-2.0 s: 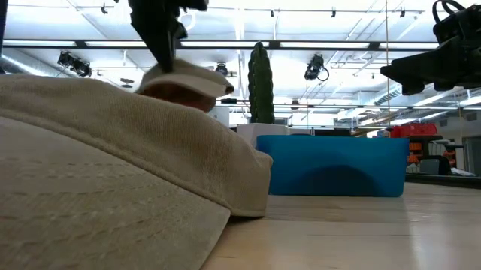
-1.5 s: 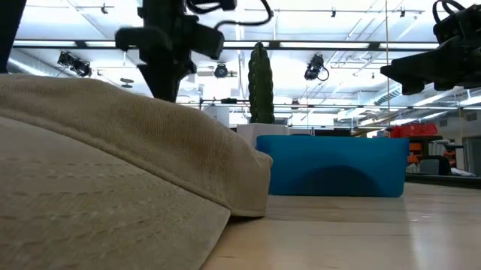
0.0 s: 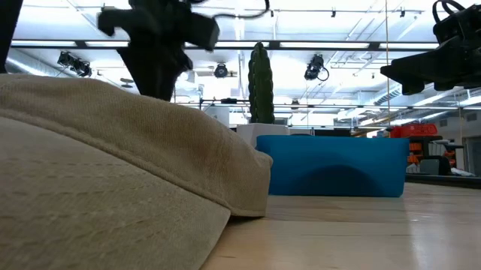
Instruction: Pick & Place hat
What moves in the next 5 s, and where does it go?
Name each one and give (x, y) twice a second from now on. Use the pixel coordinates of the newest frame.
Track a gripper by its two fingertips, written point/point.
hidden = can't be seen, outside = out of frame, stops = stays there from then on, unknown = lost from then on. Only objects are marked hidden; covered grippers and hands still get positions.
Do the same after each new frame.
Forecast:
beige baseball cap: (116, 174) (116, 174) (116, 174) (116, 174) (116, 174) (118, 154) (120, 105) (123, 56) (136, 62) (155, 105) (164, 136)
robot's left gripper: (164, 111)/(154, 109) (147, 74)/(123, 56) (97, 45)/outside (53, 60)/outside (96, 97)/(9, 51) (61, 133)/outside outside outside (163, 41)/(162, 41) (179, 84)/(179, 84) (171, 117)/(171, 117)

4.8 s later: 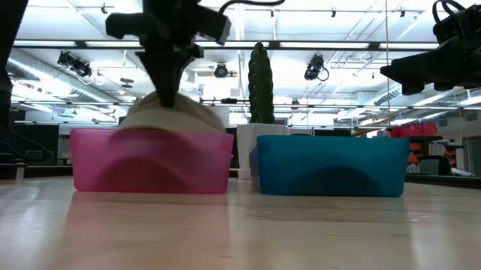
beige baseball cap: (167, 130) (159, 144) (153, 150) stops
pink plastic bin: (152, 160) (148, 160) (140, 160) stops
robot's left gripper: (171, 106)/(171, 106) (166, 134)/(166, 134) (158, 136)/(153, 139) (163, 92)/(155, 92) (159, 62)/(161, 64) (146, 92)/(143, 93) (134, 120)/(128, 123) (132, 133)/(124, 136) (135, 147)/(126, 150) (128, 162)/(123, 163) (132, 141)/(132, 141)

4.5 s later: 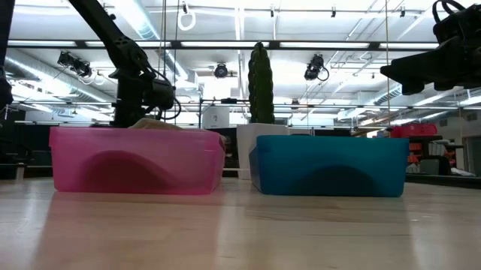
beige baseball cap: hidden hidden (137, 127) (139, 115) (140, 104) (146, 100) (169, 104) (166, 110) (162, 135) (160, 152) (159, 153)
robot's left gripper: (128, 162)/(123, 163) (132, 141)/(132, 141) (146, 115)/(146, 115) (155, 101)/(155, 101) (148, 95)/(148, 95) (161, 86)/(161, 86) (186, 87)/(187, 87) (175, 90)/(175, 90) (168, 123)/(168, 123) (174, 156)/(174, 156) (173, 153)/(174, 153)

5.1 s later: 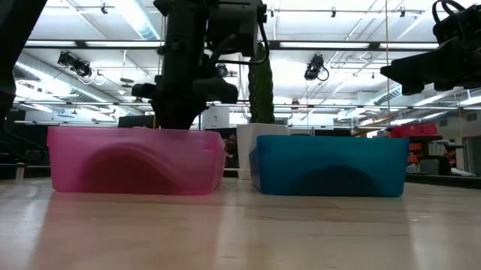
beige baseball cap: (159, 153) (162, 146) (163, 143) (162, 143) (162, 144) (162, 143) (162, 143) (162, 143) (162, 144) (156, 148) (154, 147)
robot's left gripper: (173, 150)/(176, 150) (188, 118)/(200, 117) (201, 111)/(205, 112) (227, 129)/(227, 129) (218, 165)/(218, 165) (223, 133)/(223, 133) (186, 106)/(186, 106) (171, 110)/(172, 111) (131, 115)/(131, 115) (155, 164)/(156, 164) (139, 136)/(139, 136)

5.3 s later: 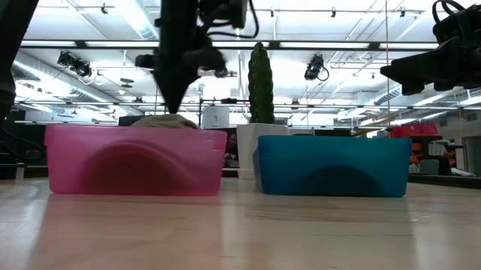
robot's left gripper: (171, 115)/(172, 115) (227, 103)/(227, 103) (232, 100)/(232, 100) (245, 93)/(245, 93) (232, 69)/(232, 68) (213, 62)/(213, 61) (189, 74)/(189, 74) (166, 50)/(166, 50) (161, 49)/(161, 49) (144, 40)/(144, 39) outside

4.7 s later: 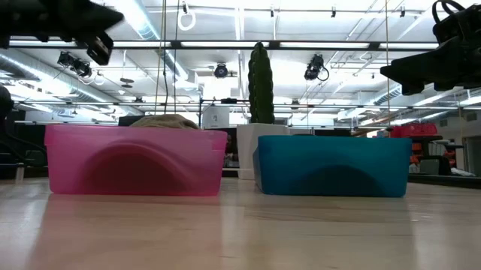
robot's left gripper: (125, 18)/(124, 17) outside (105, 13)/(105, 13) (107, 54)/(107, 54) (107, 51)/(107, 51) stops

